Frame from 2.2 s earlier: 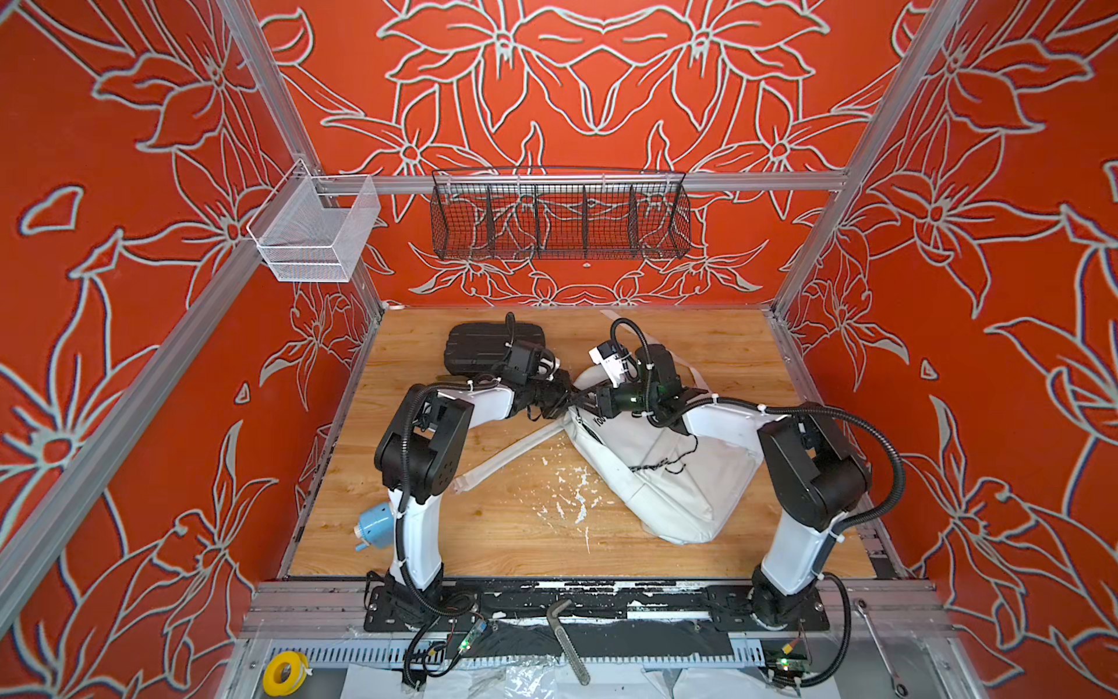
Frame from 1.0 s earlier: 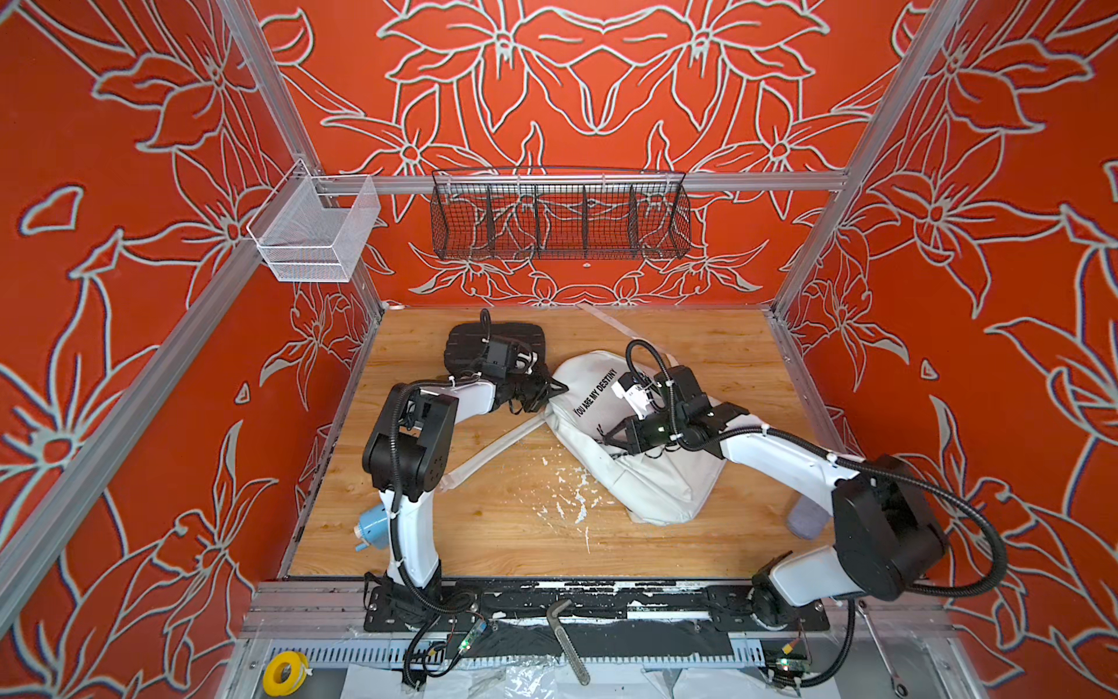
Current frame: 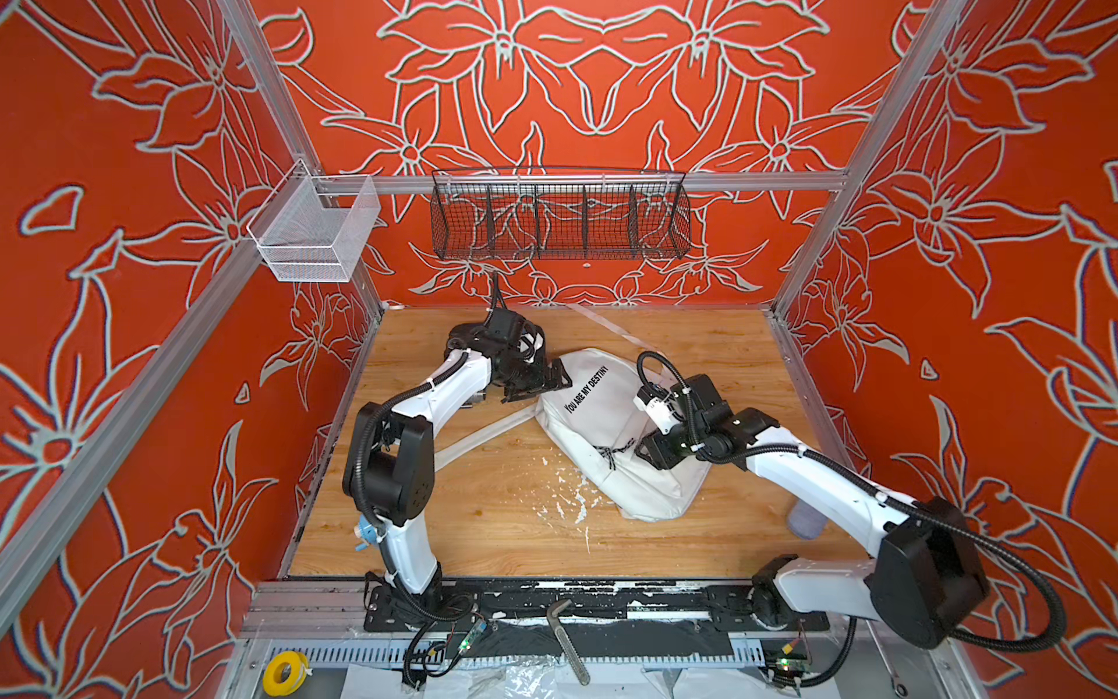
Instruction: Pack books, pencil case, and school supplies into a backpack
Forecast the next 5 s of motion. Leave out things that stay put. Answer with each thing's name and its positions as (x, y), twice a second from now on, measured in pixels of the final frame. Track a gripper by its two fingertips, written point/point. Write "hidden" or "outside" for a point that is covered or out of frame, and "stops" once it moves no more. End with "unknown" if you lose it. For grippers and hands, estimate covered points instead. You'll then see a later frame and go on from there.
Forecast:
left gripper: (570, 386)/(561, 360) (579, 426)/(581, 415) (577, 440)/(582, 435) (572, 432)/(578, 427) (581, 444)/(587, 439) (582, 454)/(588, 450) (566, 455)/(573, 451) (551, 455)/(558, 452) (536, 451)/(543, 447) (533, 452)/(540, 449) (544, 450)/(552, 446)
right gripper: (641, 460)/(634, 451) (642, 465)/(637, 457) (644, 471)/(639, 464) (640, 468)/(635, 461) (630, 465)/(625, 458) (628, 461)/(623, 454) (632, 453)/(627, 447) (634, 448)/(628, 443) (639, 437)/(634, 432) (654, 433)/(649, 427) (665, 425)/(659, 416)

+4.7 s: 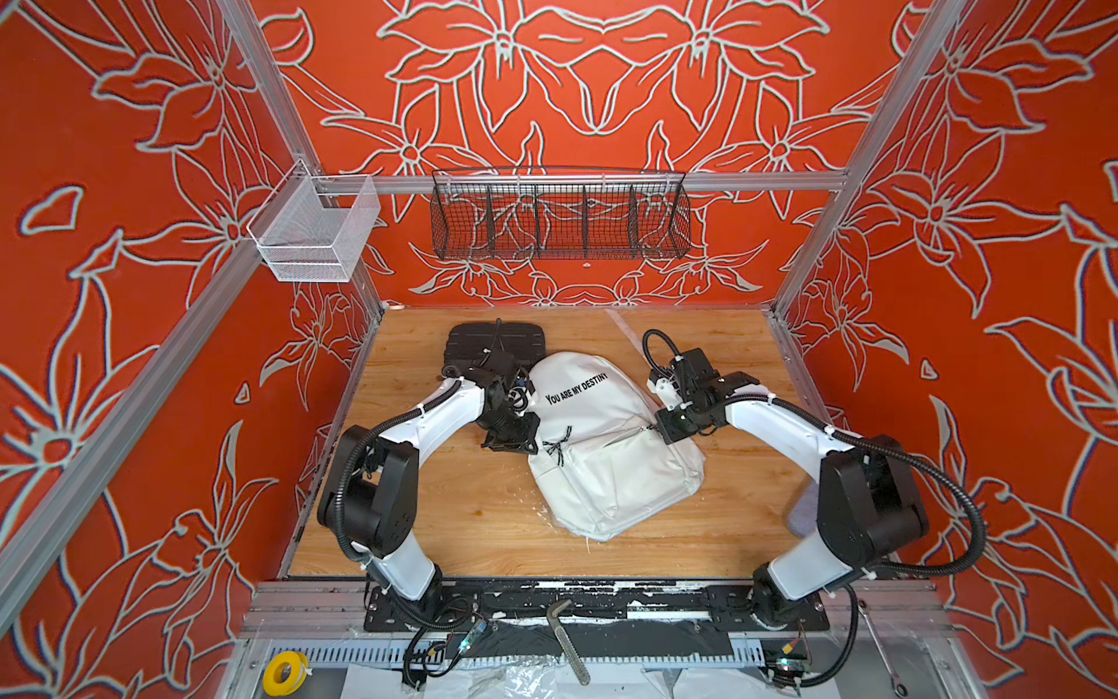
lavender glasses case: (814, 505) (814, 505) (814, 505) (814, 505) (814, 505) (814, 505) (813, 504) (805, 493) (775, 456) (723, 418) (679, 404)
left gripper: (531, 453)/(538, 449) (553, 448)/(561, 443) (575, 443)/(584, 438) (604, 449)/(613, 442) (615, 444)/(623, 437) (618, 443)/(627, 436) (619, 442)/(627, 435) (617, 442)/(625, 435) (620, 441)/(629, 435) (619, 440)/(628, 434) (612, 435)/(620, 430)
right gripper: (660, 432)/(655, 425) (668, 421)/(661, 410) (675, 410)/(667, 395) (702, 444)/(702, 421) (756, 474)/(753, 453) (793, 488)/(777, 467) (805, 494)/(785, 471) (805, 495)/(781, 468) (783, 470)/(757, 443) (731, 433)/(707, 412) (686, 423)/(662, 404)

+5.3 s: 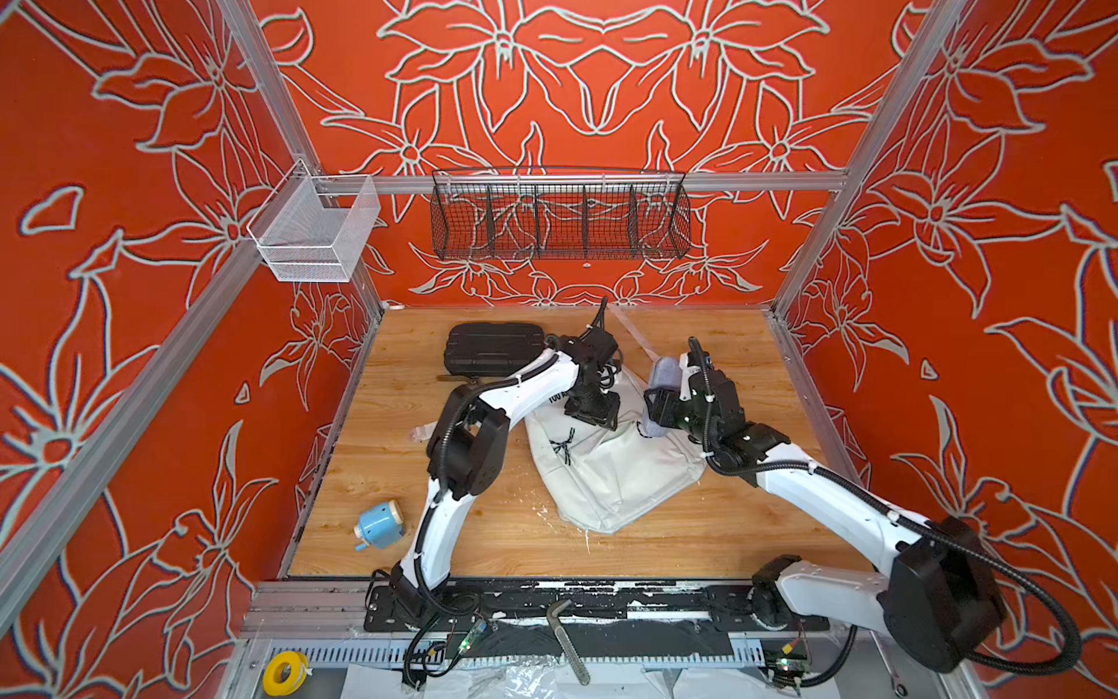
lavender glasses case: (660, 397) (635, 398) (626, 397) (622, 398) (611, 399) (596, 401) (583, 402) (580, 400) (579, 400) (582, 402) (588, 404)
left gripper: (610, 430)/(617, 425) (607, 389)/(623, 377) (609, 380)/(630, 369) (607, 381)/(627, 371) (595, 380)/(614, 370) (580, 382)/(599, 371) (567, 383)/(586, 372) (562, 382)/(581, 371) (560, 381)/(579, 370) (563, 382)/(582, 371) (569, 388)/(587, 375)
right gripper: (667, 421)/(645, 398) (644, 429)/(621, 405) (634, 429)/(611, 404) (643, 439)/(621, 411) (644, 445)/(626, 422) (634, 444)/(621, 429) (625, 445)/(617, 436) stops

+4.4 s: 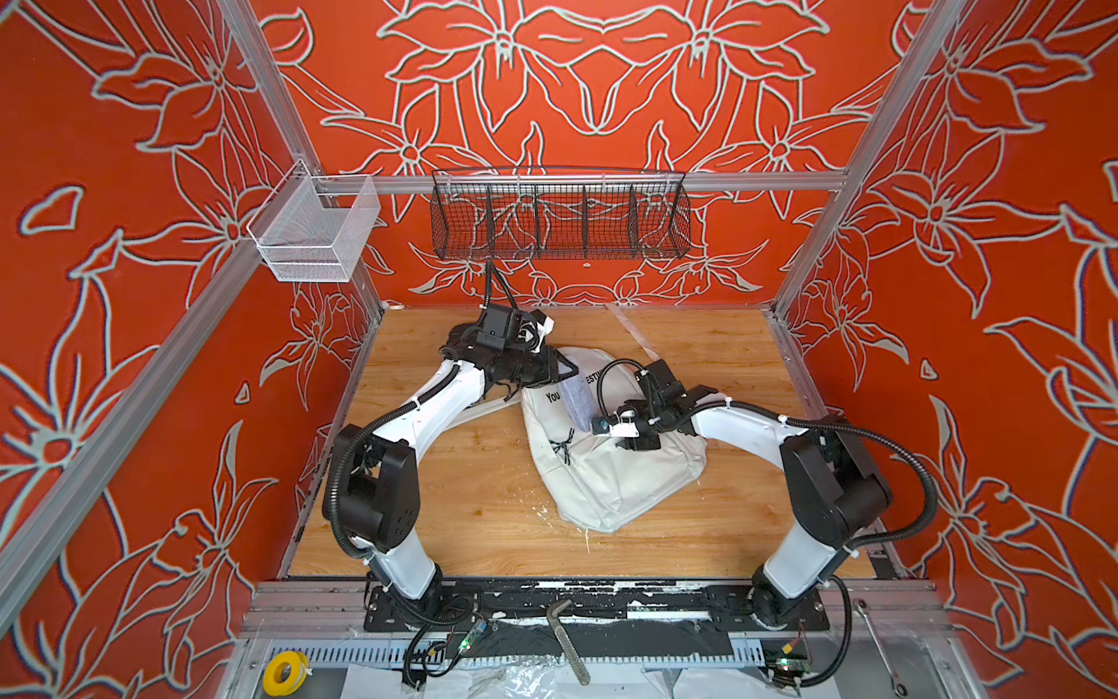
lavender glasses case: (580, 402) (587, 404) (594, 405) (599, 405) (598, 409) (592, 419) (592, 415) (593, 419) (598, 425) stops
left gripper: (561, 381)/(580, 370) (567, 387)/(586, 374) (575, 390)/(593, 376) (580, 388)/(599, 377) (582, 392)/(601, 384) (581, 403)/(602, 396) (578, 399)/(601, 394) (576, 405)/(600, 398) (582, 417)/(607, 409) (588, 418)/(612, 408) (591, 415)/(615, 405)
right gripper: (622, 446)/(615, 439) (620, 444)/(614, 437) (619, 442)/(614, 435) (622, 442)/(617, 435) (624, 442)/(618, 435) (624, 440)/(619, 433) (625, 438)/(620, 431) (623, 434)/(618, 427) (622, 412)/(615, 404) (643, 429)/(634, 419) (662, 449)/(656, 440)

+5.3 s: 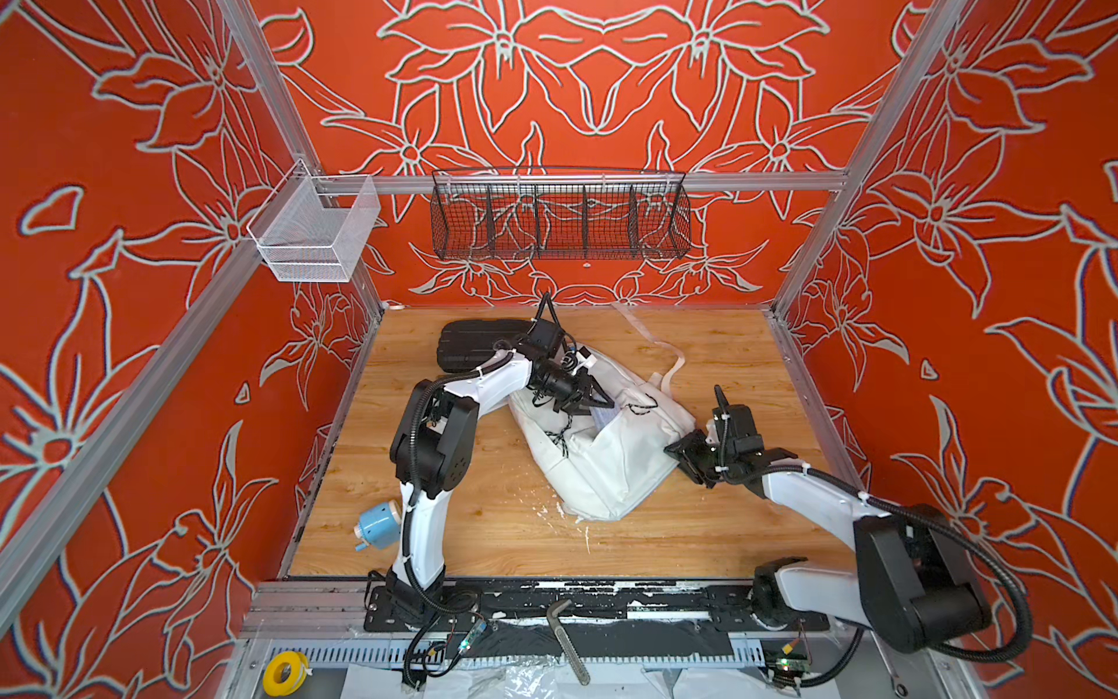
left gripper: (592, 414)/(617, 405) (592, 421)/(617, 412) (604, 426)/(629, 412) (596, 414)/(611, 407) (595, 412)/(608, 406) (599, 416)/(613, 407) (594, 423)/(610, 414) (590, 430)/(607, 420) (594, 430)/(605, 424) (587, 451)/(595, 447) (586, 462)/(594, 459)
right gripper: (669, 454)/(666, 447) (669, 414)/(666, 407) (666, 384)/(662, 377) (662, 388)/(656, 381) (655, 393)/(648, 386) (646, 398)/(639, 391) (630, 398)/(623, 392) (613, 397)/(606, 393) (612, 397)/(605, 393) (608, 384)/(601, 380) (602, 366)/(595, 361)

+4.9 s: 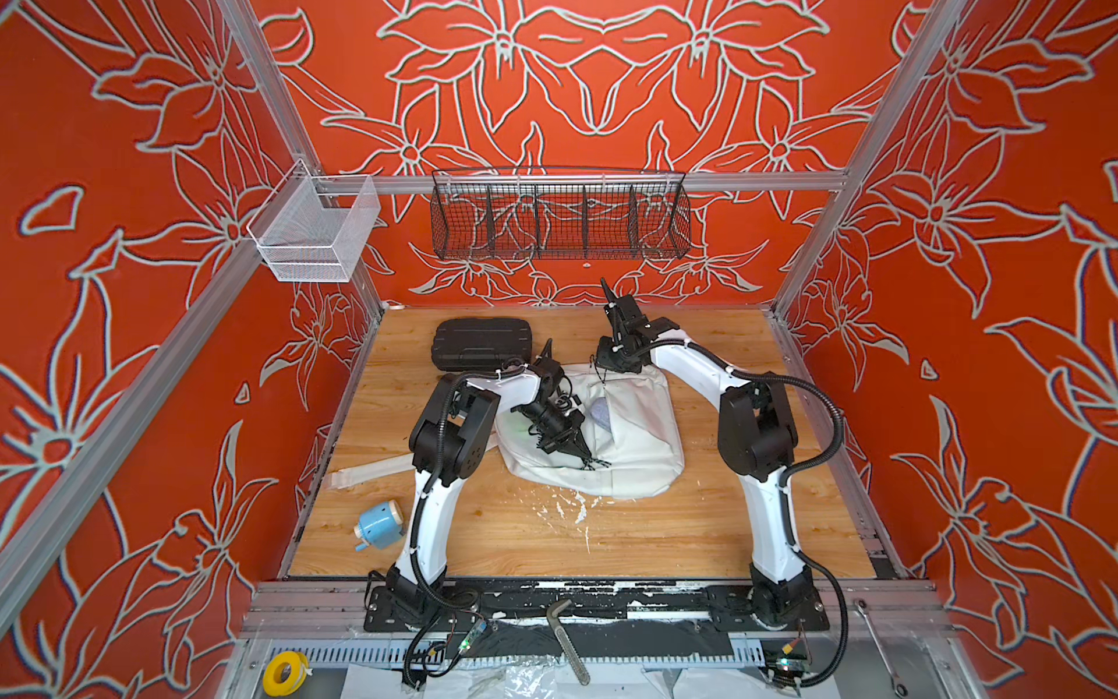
white backpack: (590, 428) (590, 419) (590, 413) (590, 412) (589, 414) (584, 419) (591, 418) (613, 411) stops
left gripper: (587, 463)/(594, 460) (583, 460)/(592, 456) (590, 430)/(599, 425) (579, 420)/(588, 413) (584, 411)/(592, 404) (589, 403)/(597, 396) (590, 392)/(602, 383) (585, 377)/(610, 362) (507, 425)/(532, 408) (429, 472)/(454, 454) (367, 510)/(391, 491)
right gripper: (603, 369)/(596, 363) (599, 355)/(594, 349) (617, 351)/(612, 346) (610, 400)/(603, 396) (613, 405)/(606, 402) (612, 405)/(605, 402) (621, 403)/(614, 399) (645, 397)/(638, 391) (568, 440)/(561, 425) (492, 483)/(484, 458) (431, 517)/(423, 484)

